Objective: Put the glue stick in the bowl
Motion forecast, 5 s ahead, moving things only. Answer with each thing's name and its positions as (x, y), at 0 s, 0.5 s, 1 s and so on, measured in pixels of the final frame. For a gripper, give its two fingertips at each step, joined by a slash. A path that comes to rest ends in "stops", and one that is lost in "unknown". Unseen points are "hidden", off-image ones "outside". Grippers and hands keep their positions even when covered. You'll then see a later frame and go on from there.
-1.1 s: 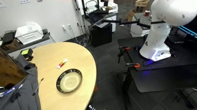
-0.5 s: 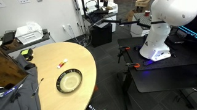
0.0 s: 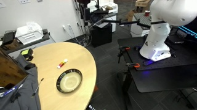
gripper: (82, 19)/(86, 25) (67, 33)/(72, 39) (64, 42)/(69, 48) (63, 42)/(68, 48) (61, 50)/(67, 55) (60, 57)/(66, 60) (61, 60)/(67, 62) (62, 61)/(68, 64) (64, 62)/(69, 64) (66, 62)/(68, 63) (65, 62)/(67, 63)

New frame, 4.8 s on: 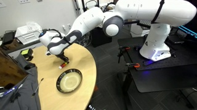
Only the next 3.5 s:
colorful glue stick: (64, 64) (61, 64) (58, 68) (58, 76) (59, 77) (62, 75) (67, 76) (71, 82)
gripper: (66, 62)/(68, 63) (64, 62)/(66, 63) (61, 65)/(63, 66) (60, 73)/(63, 73) (62, 74)/(64, 74) (65, 72)/(67, 73) (64, 71)/(68, 71) (58, 68)/(65, 69)

